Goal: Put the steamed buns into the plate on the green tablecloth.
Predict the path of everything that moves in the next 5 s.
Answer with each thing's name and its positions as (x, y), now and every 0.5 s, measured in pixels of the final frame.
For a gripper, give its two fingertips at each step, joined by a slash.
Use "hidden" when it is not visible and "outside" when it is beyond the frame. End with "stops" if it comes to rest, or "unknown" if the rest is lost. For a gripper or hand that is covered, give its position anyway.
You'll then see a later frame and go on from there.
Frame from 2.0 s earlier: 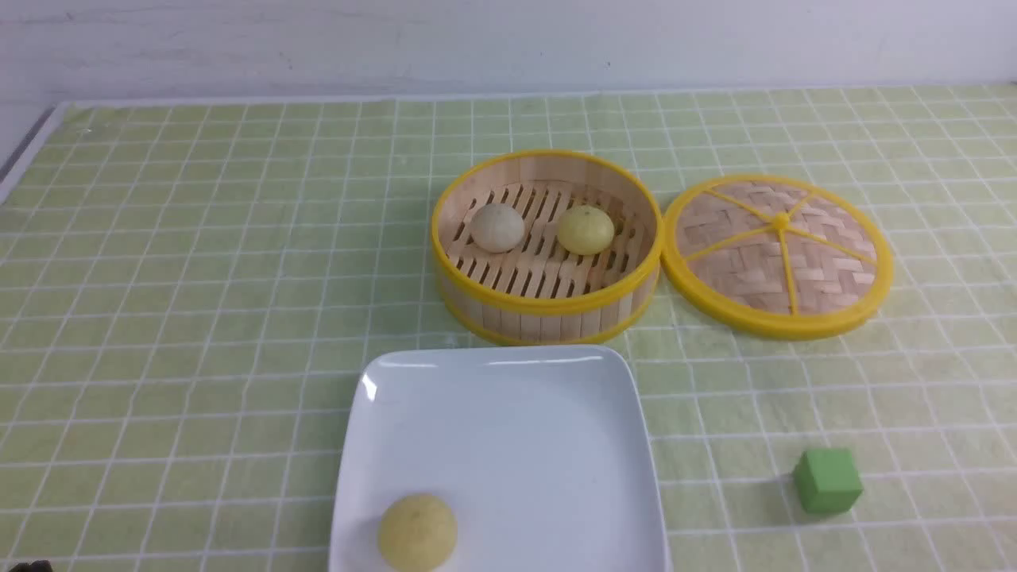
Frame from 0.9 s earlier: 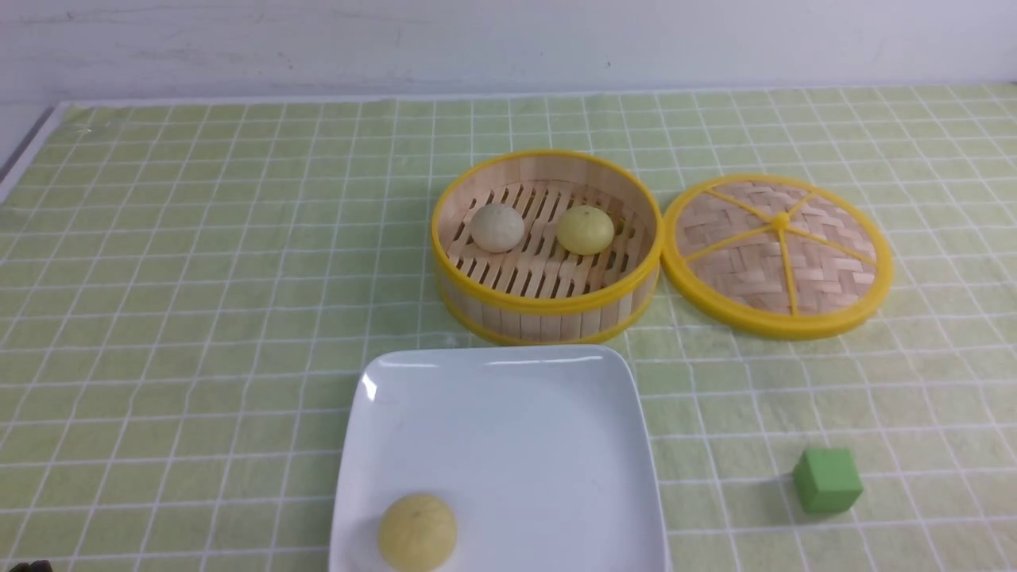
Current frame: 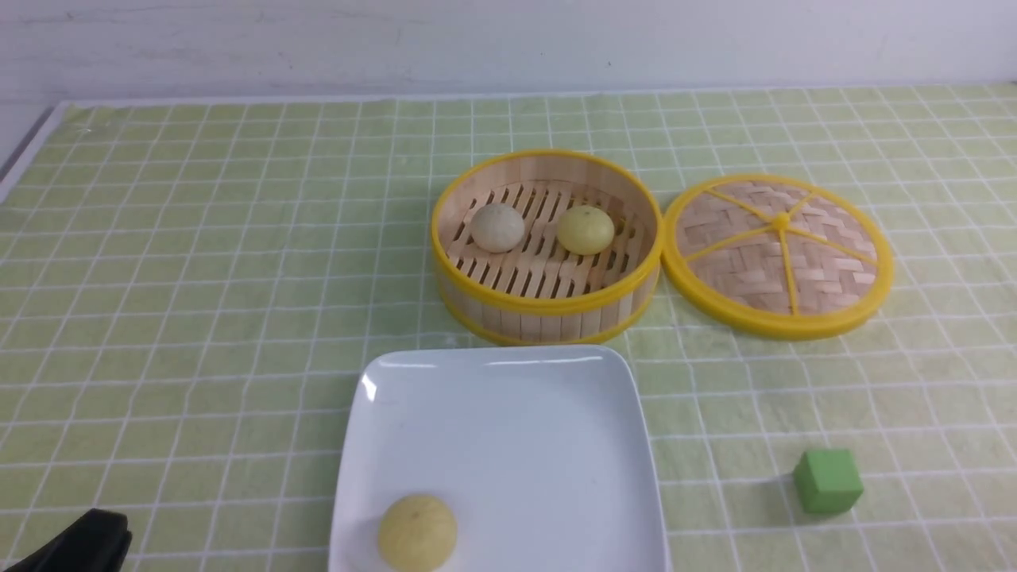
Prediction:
yellow steamed bun: (585, 230) (585, 230) (585, 230) (585, 230) (594, 235) (615, 350) (603, 401) (583, 429) (573, 444) stops
white steamed bun: (497, 227) (497, 227) (497, 227) (497, 227) (497, 227) (497, 227) (497, 227) (497, 227) (497, 227) (497, 228) (490, 196)
robot's left gripper: (109, 536)/(106, 526) (60, 470)/(63, 467) (211, 548)/(212, 547) (202, 535)/(223, 529) (194, 532)/(222, 525) (185, 531)/(217, 524) (181, 507)/(214, 499) (193, 448)/(217, 442) (414, 282)/(416, 282) (487, 187)/(528, 188) (493, 232)/(513, 233)
robot's right gripper: outside outside (804, 427)/(805, 426) (583, 238)/(616, 227) (581, 231)/(594, 226) (640, 283)/(643, 281) (557, 420)/(594, 390) (746, 239)/(750, 236) (987, 490)/(988, 490) (964, 512)/(965, 512) (959, 509)/(962, 506)

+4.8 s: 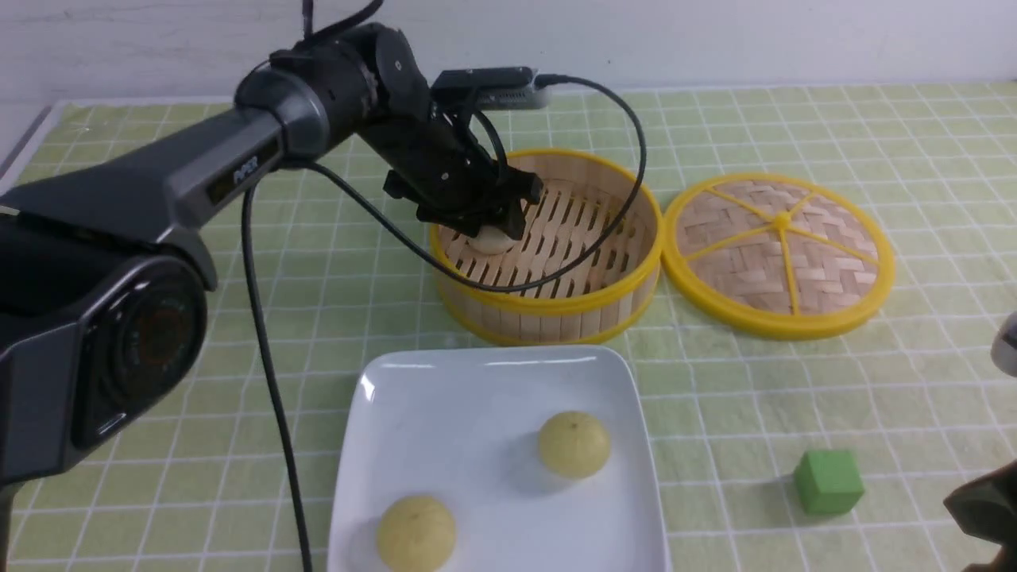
white steamed bun: (494, 229) (483, 147) (471, 188) (458, 310) (445, 432) stops
robot's left gripper: (483, 228)/(523, 231) (497, 198)/(500, 198) (378, 106)/(381, 107) (419, 392)/(435, 397) (400, 358)/(458, 370) (413, 361)/(441, 367) (422, 359)/(422, 360) (413, 352)/(414, 352) (404, 333)/(405, 333) (338, 212)/(338, 212) (120, 219)/(121, 219)
robot's right gripper: (961, 510)/(963, 508) (958, 510)/(962, 507) (953, 516)/(958, 512) (950, 519)/(957, 513) outside outside outside outside outside outside outside

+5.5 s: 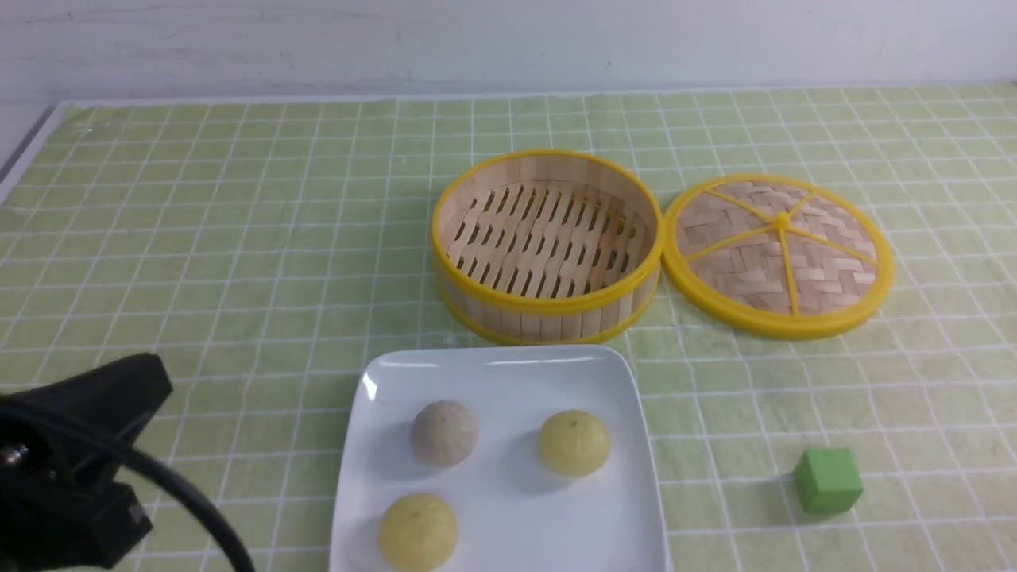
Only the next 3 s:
robot's left gripper: (150, 373)/(152, 373) (193, 478)/(196, 479) (55, 509)/(62, 509) outside stops

